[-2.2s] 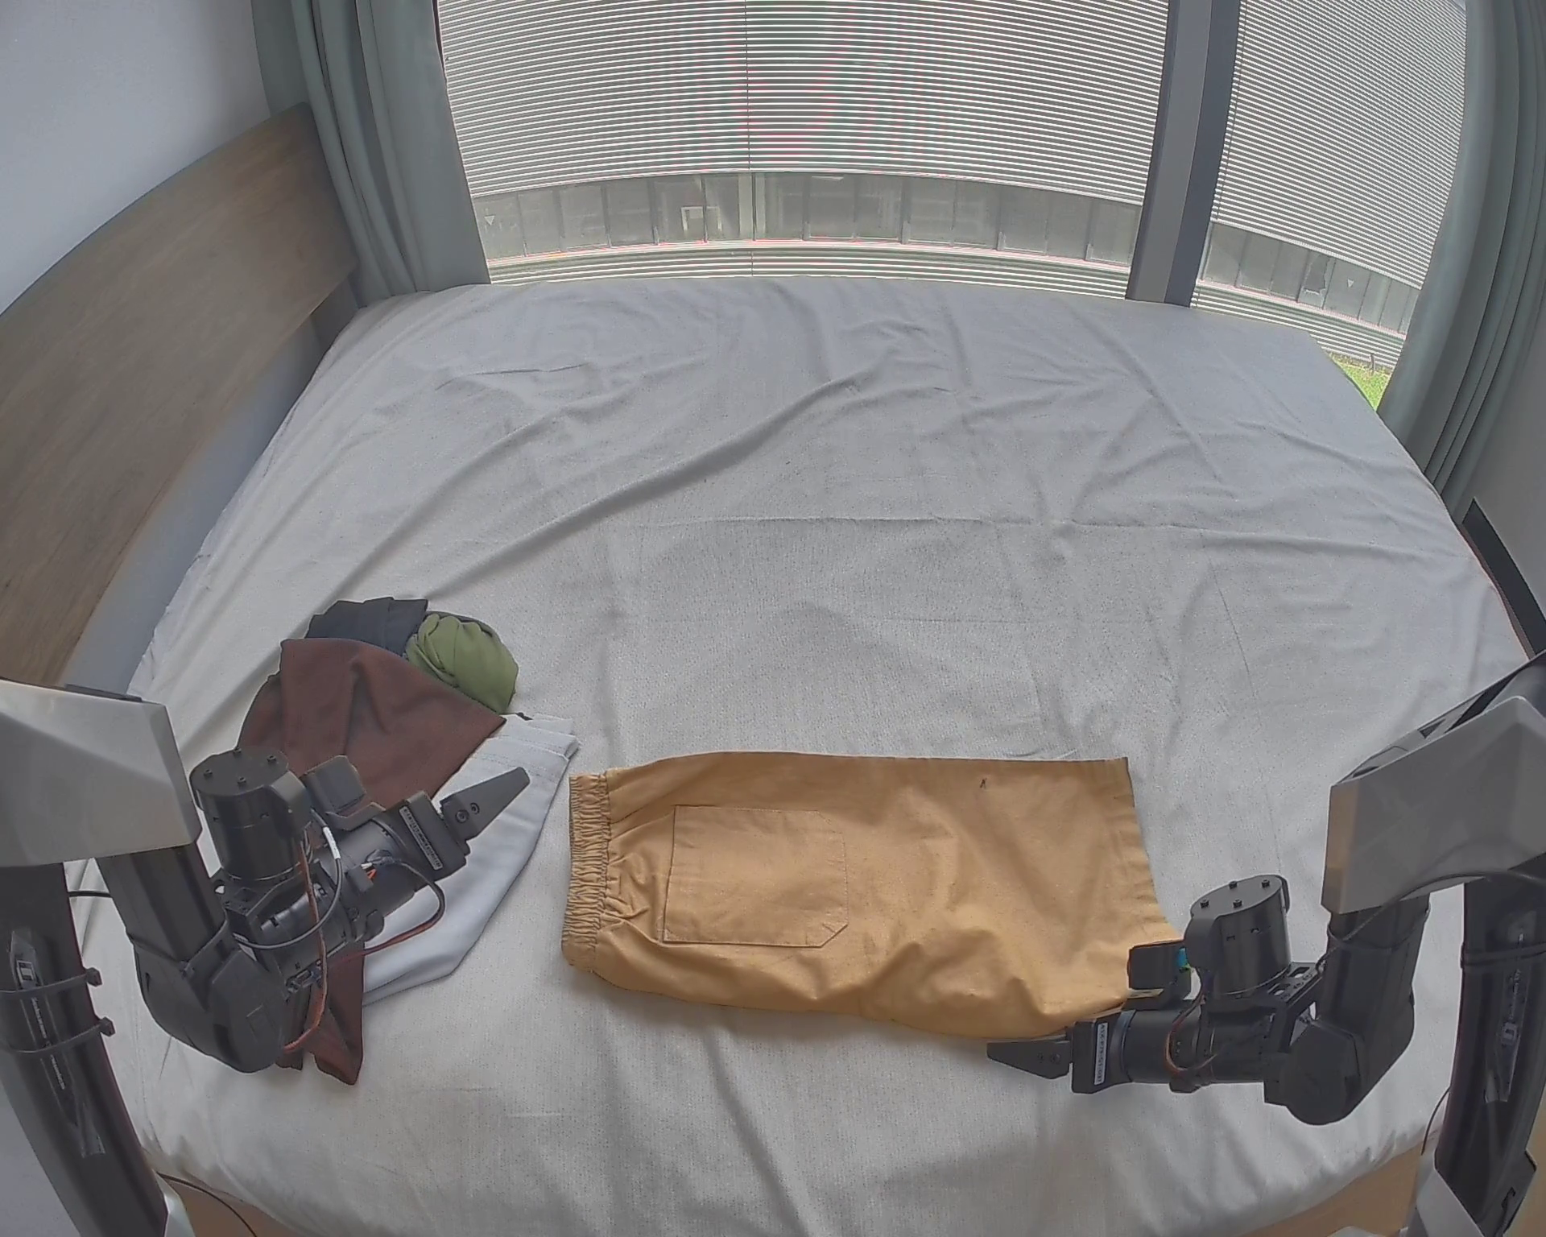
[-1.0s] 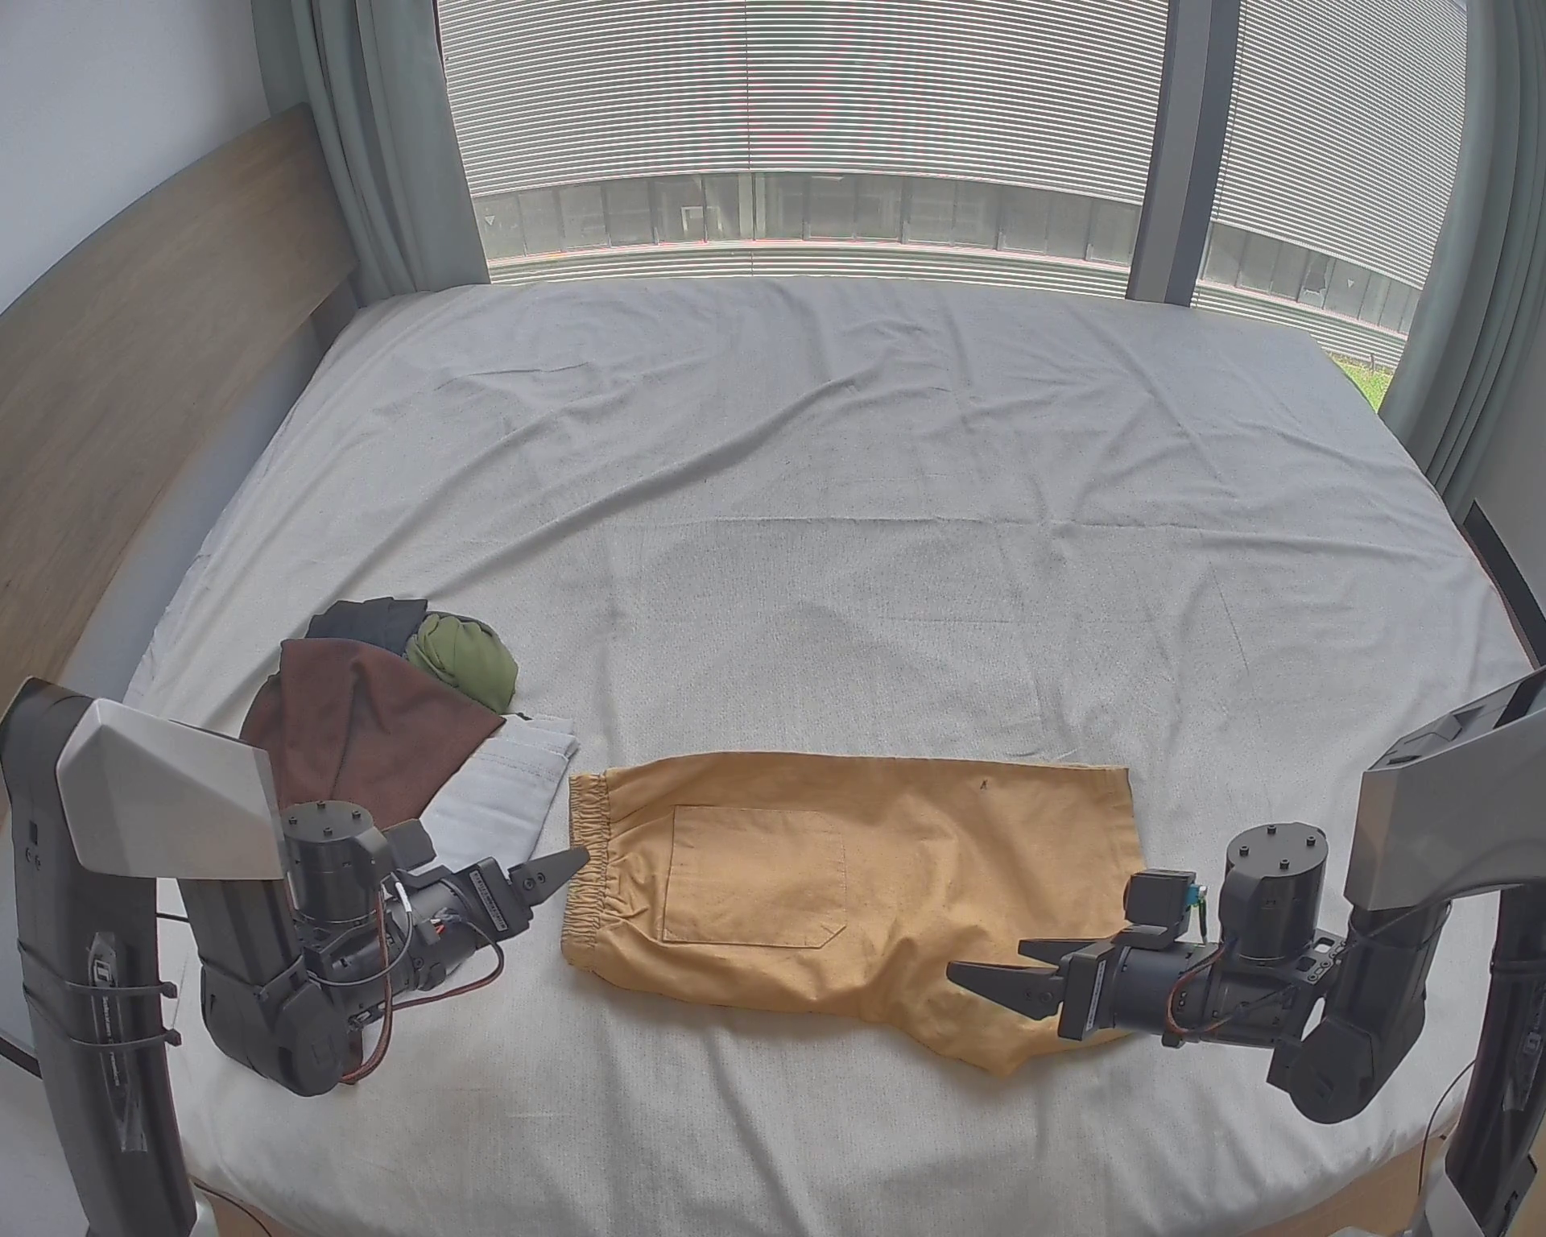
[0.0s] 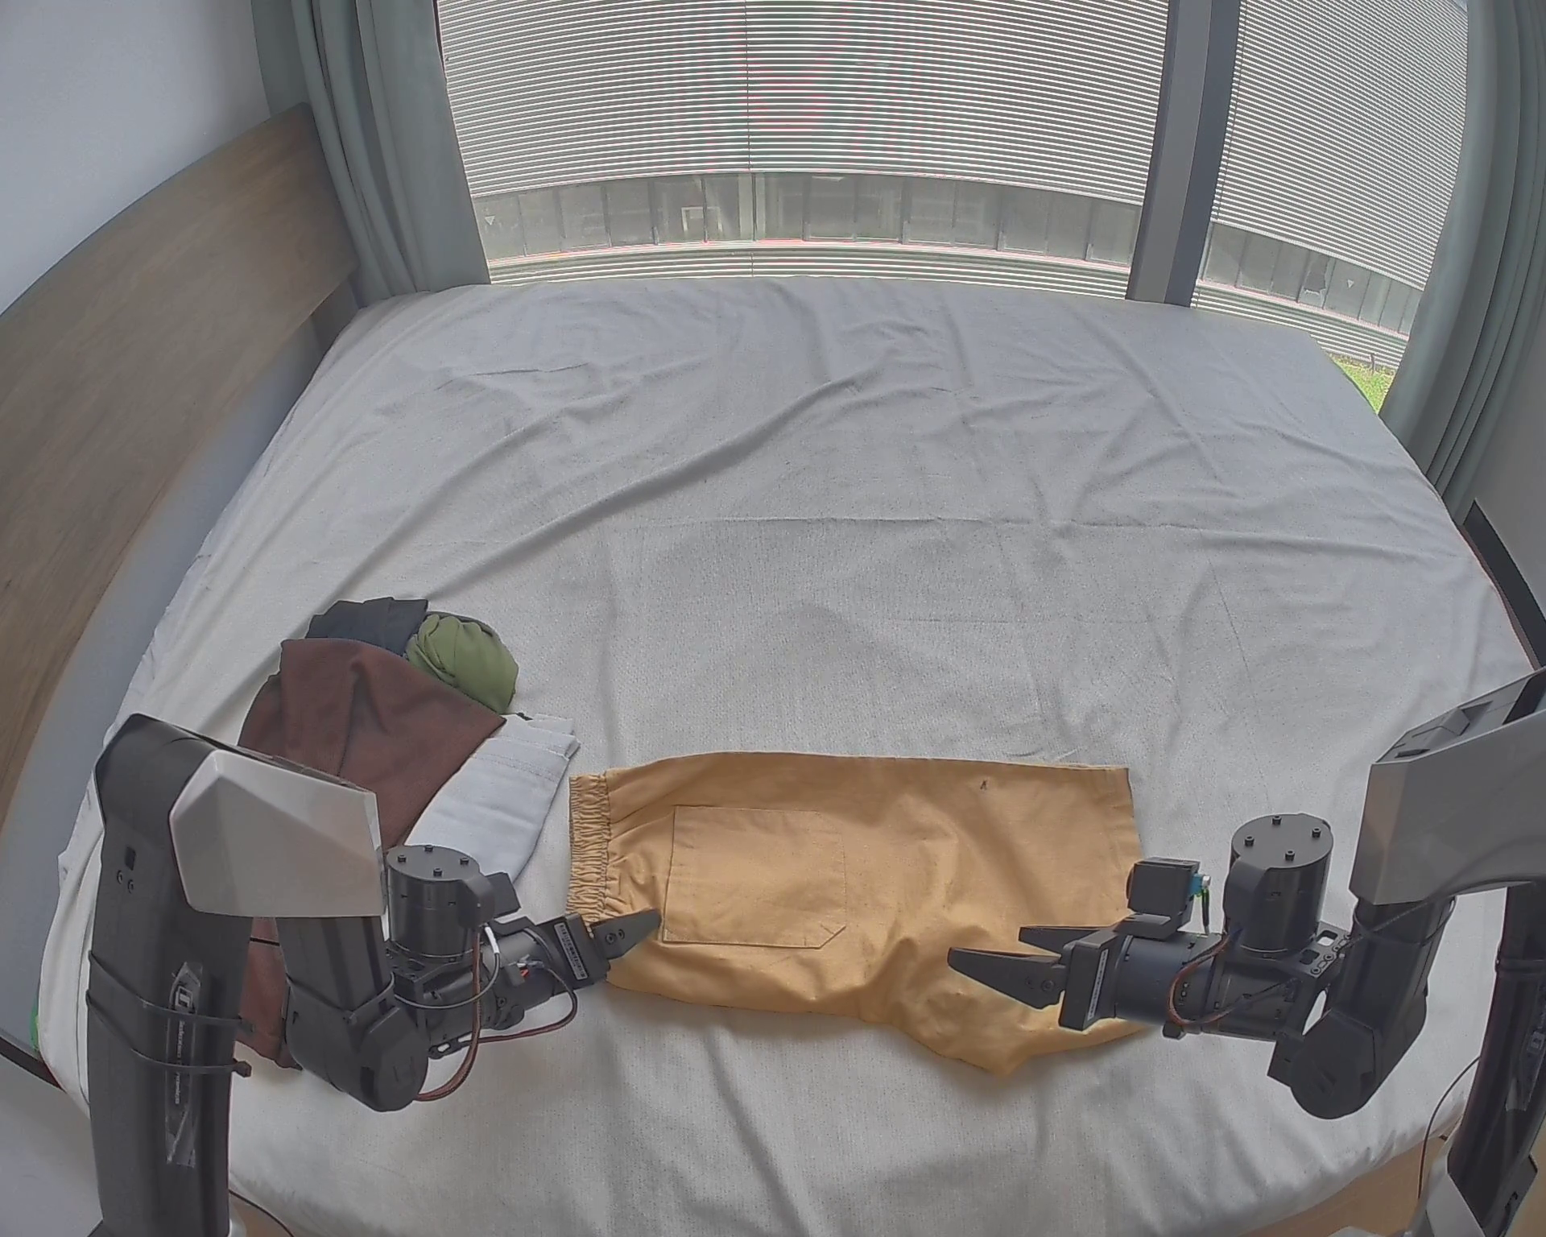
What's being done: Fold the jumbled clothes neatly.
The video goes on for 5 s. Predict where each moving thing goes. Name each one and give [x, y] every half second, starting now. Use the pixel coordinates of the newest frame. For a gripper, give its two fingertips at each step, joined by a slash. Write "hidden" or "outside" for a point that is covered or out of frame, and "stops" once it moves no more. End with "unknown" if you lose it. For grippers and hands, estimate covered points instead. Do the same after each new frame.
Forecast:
tan shorts: [870, 899] [871, 898] [872, 896] [844, 900] [816, 904] [788, 908] [804, 908] [820, 908] [836, 908] [856, 914] [876, 920]
robot's left gripper: [575, 941]/[655, 917] [605, 912]/[681, 878] [599, 887]/[670, 844] [602, 883]/[660, 848] [596, 872]/[604, 868] [510, 859]/[519, 854] [480, 845]/[488, 840] [559, 828]/[568, 825] [680, 803]/[691, 800] [772, 796]/[784, 793] [846, 827]/[858, 824]
robot's right gripper: [954, 948]/[1025, 925] [953, 948]/[1024, 924] [950, 949]/[1020, 925] [949, 950]/[1020, 926] [948, 953]/[1019, 929] [948, 954]/[1019, 930] [945, 960]/[1016, 935] [955, 943]/[1026, 920] [985, 906]/[1054, 886] [1020, 854]/[1086, 841] [1041, 826]/[1105, 818]

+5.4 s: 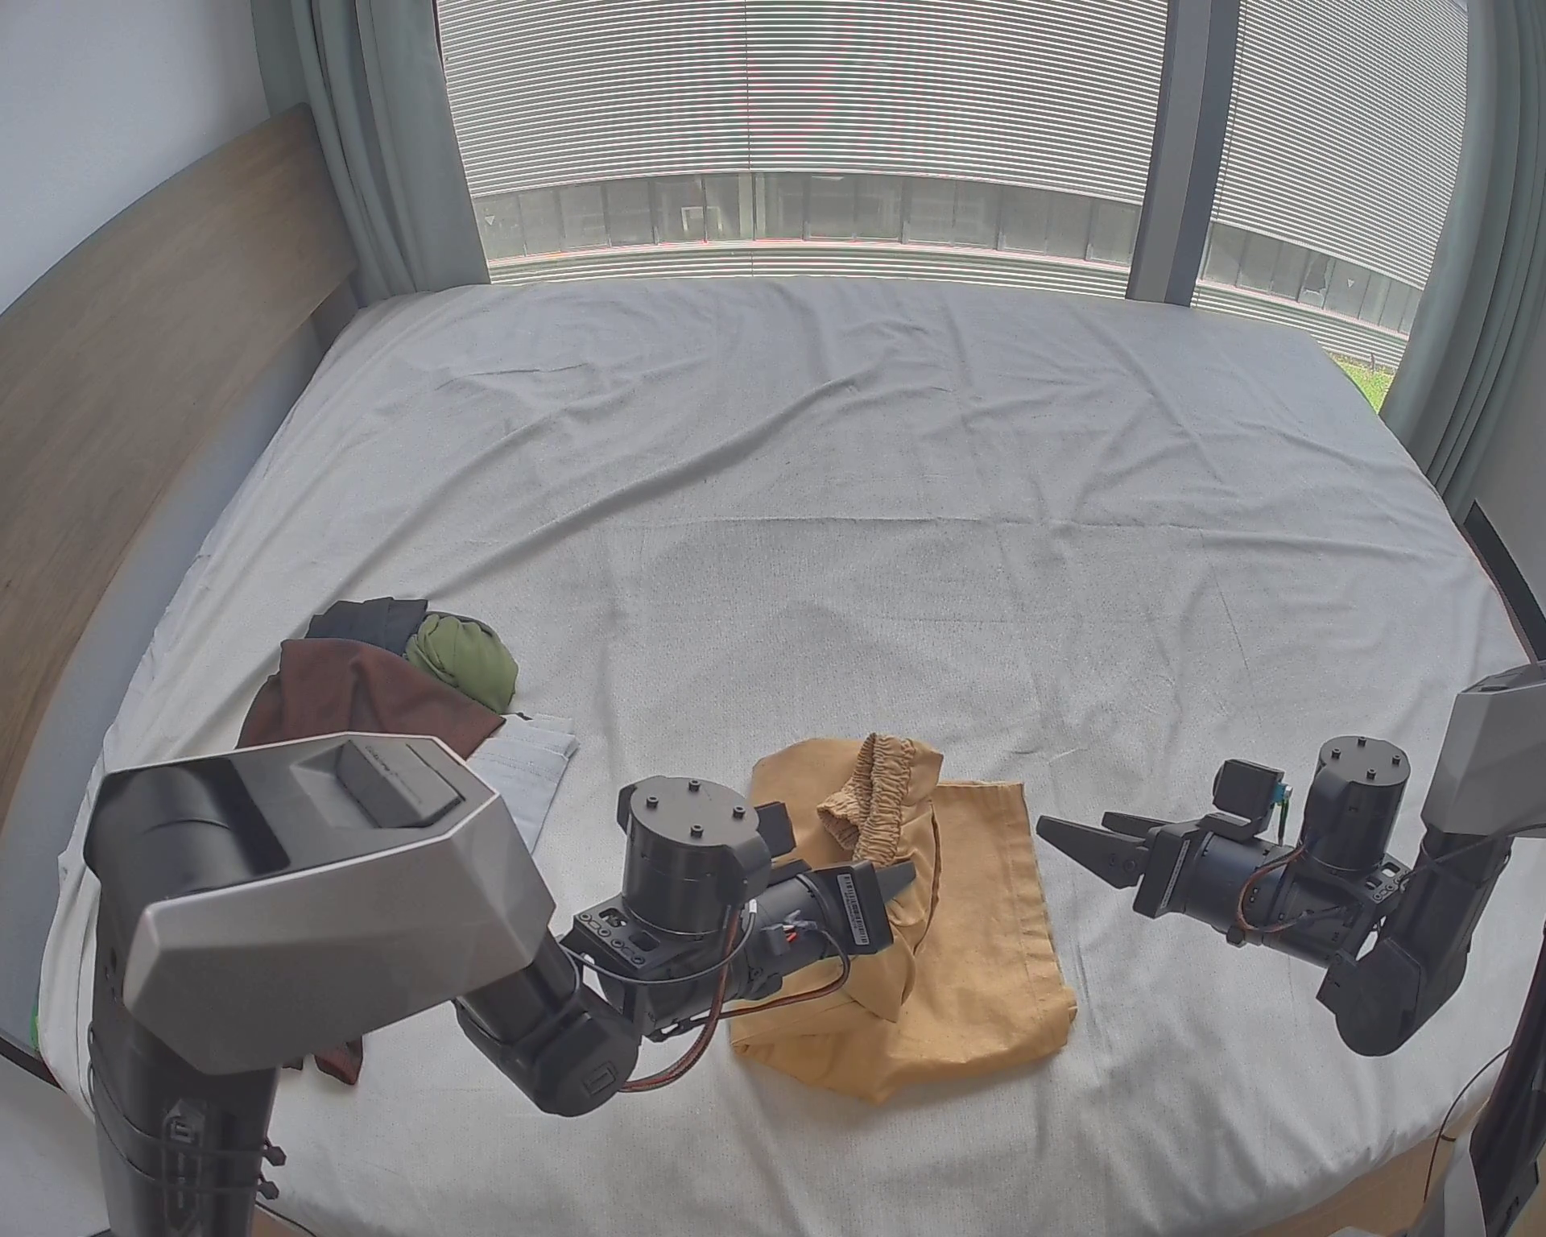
robot's left gripper: [895, 864]/[907, 863] [907, 870]/[919, 868] [913, 873]/[926, 871] [883, 875]/[991, 861] [822, 870]/[932, 853] [649, 839]/[750, 820] [501, 842]/[593, 836] [480, 843]/[570, 838] [487, 853]/[576, 851] stops
robot's right gripper: [1045, 817]/[1109, 811] [1047, 816]/[1111, 810] [1047, 815]/[1111, 810] [1048, 815]/[1112, 809] [1040, 835]/[1105, 828] [1036, 864]/[1102, 857] [1037, 924]/[1107, 912] [1022, 974]/[1094, 960] [994, 997]/[1069, 981] [953, 1008]/[1030, 997] [952, 1001]/[1021, 991]

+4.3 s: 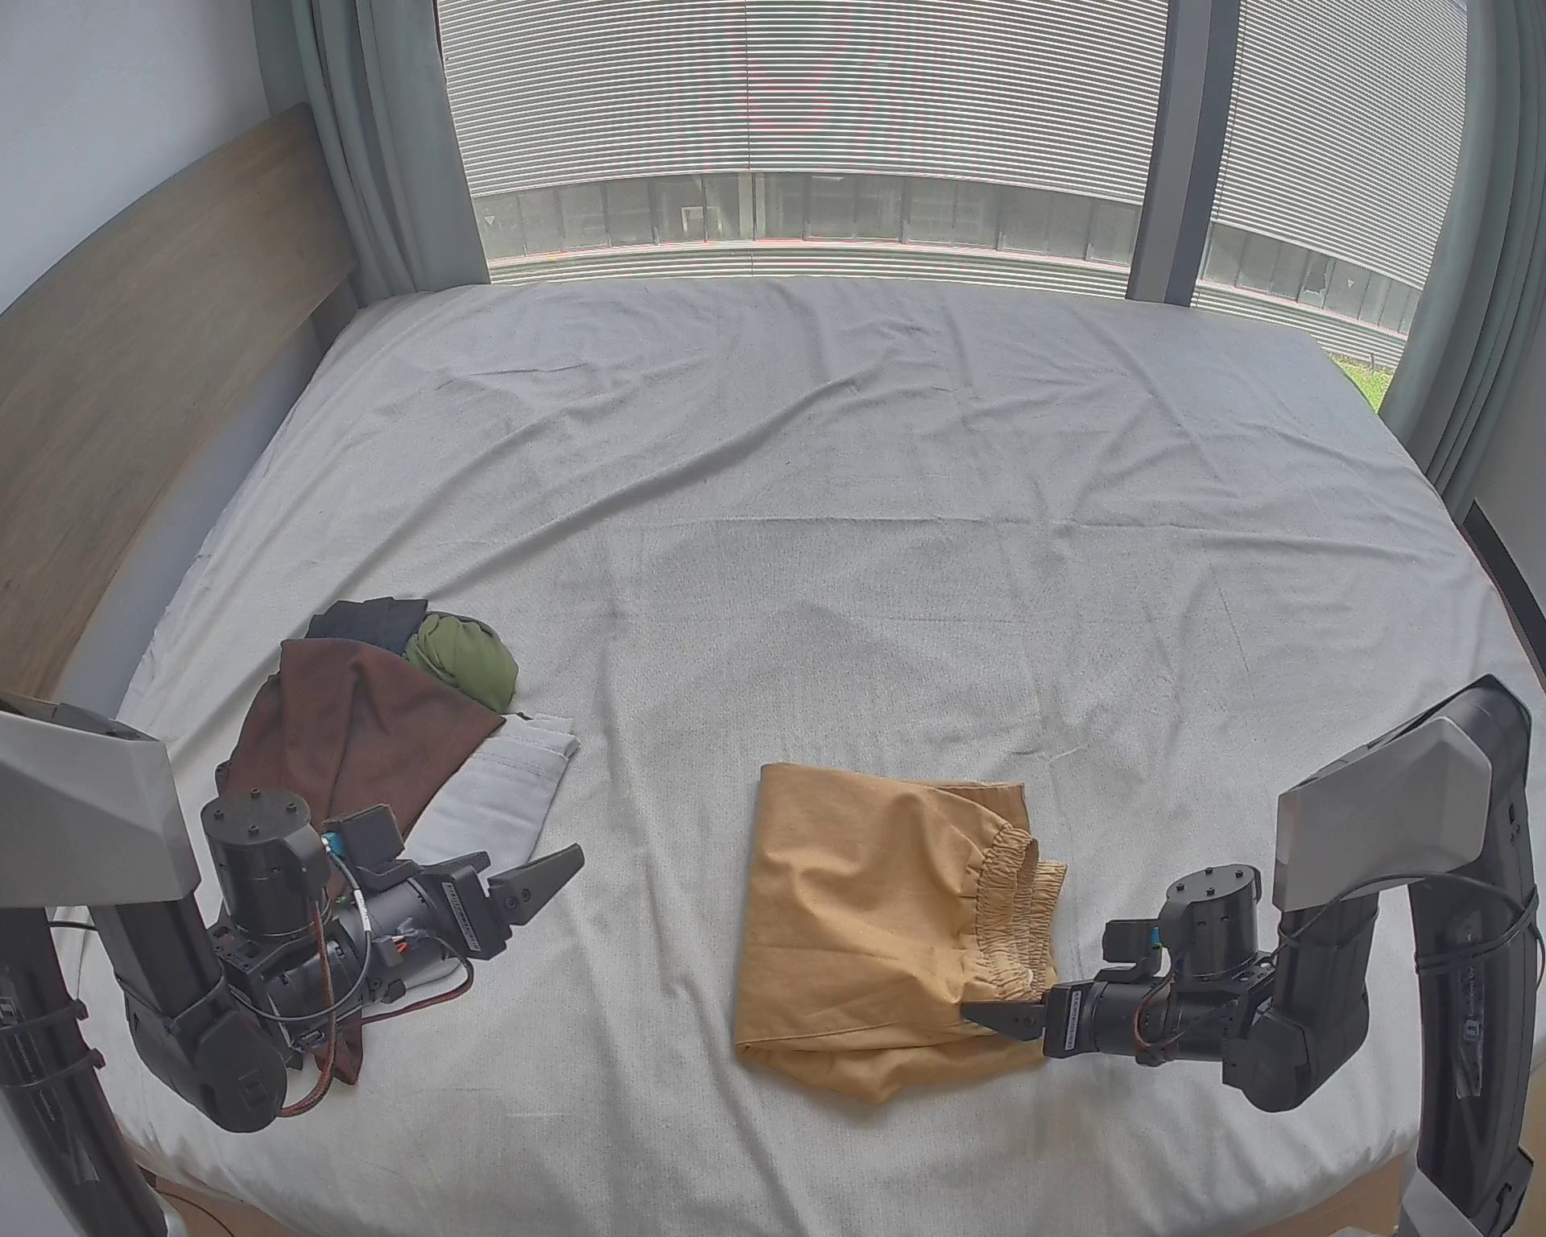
tan shorts: [899, 933] [899, 933] [895, 926] [880, 908] [858, 857] [842, 768] [828, 672] [814, 592] [802, 609] [797, 643] [815, 709]
robot's left gripper: [487, 854]/[576, 853] [487, 855]/[577, 853] [483, 854]/[573, 851] [469, 842]/[558, 837] stops
robot's right gripper: [966, 1003]/[1043, 993] [949, 1006]/[1025, 996] [983, 993]/[993, 992] [957, 938]/[967, 935] [931, 814]/[941, 812] [900, 707]/[910, 707] [893, 587]/[903, 589] [872, 535]/[882, 539] [848, 494]/[858, 498] [844, 609]/[854, 611] [901, 725]/[910, 725]

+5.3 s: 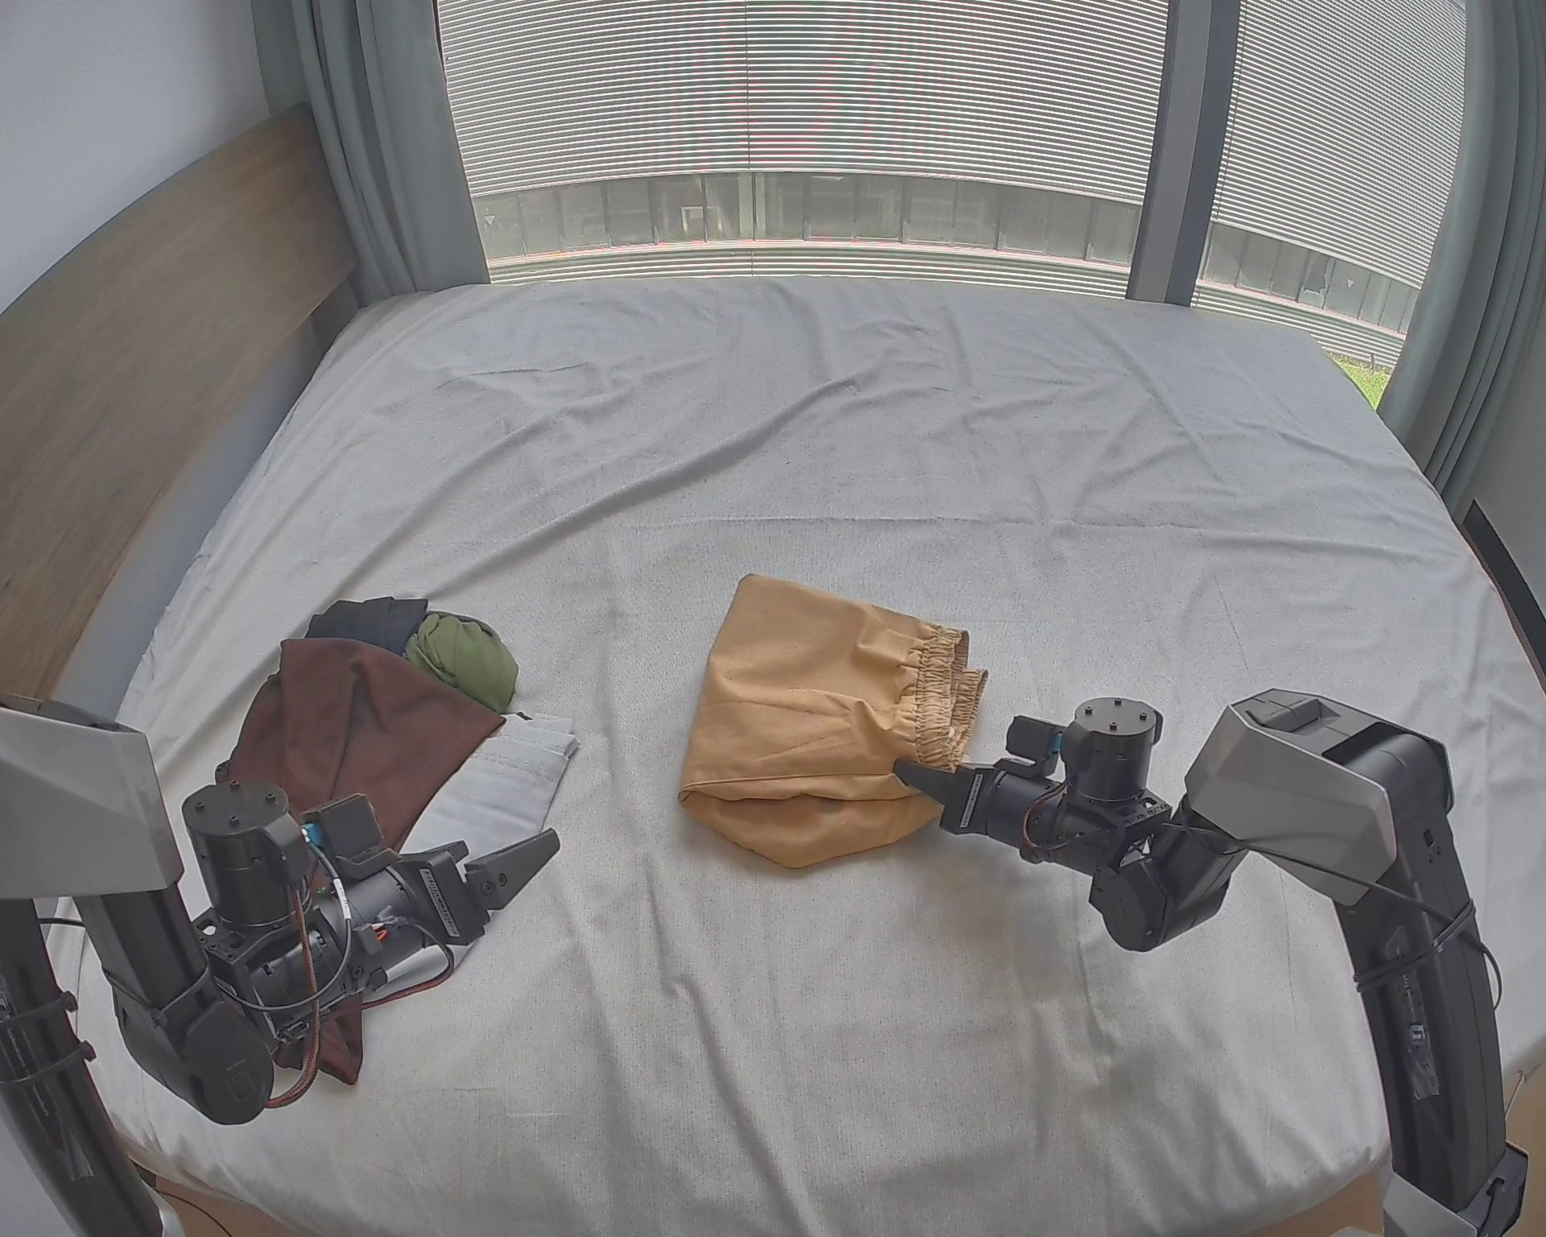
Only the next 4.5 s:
robot's left gripper: [465, 844]/[552, 837] [465, 842]/[552, 835] [464, 836]/[551, 830] [463, 836]/[550, 829] [459, 826]/[546, 819] [422, 745]/[504, 752] [297, 760]/[357, 799] [187, 936]/[241, 1038] [86, 1014]/[194, 1094] [67, 1031]/[177, 1096]
robot's right gripper: [902, 758]/[917, 758] [939, 709]/[1002, 717] [896, 643]/[963, 651] [854, 739]/[927, 737] [864, 730]/[939, 728] [1027, 616]/[1106, 616] [1345, 666]/[1392, 649] [1464, 934]/[1508, 869] [1500, 980]/outside [1464, 1026]/[1544, 970]

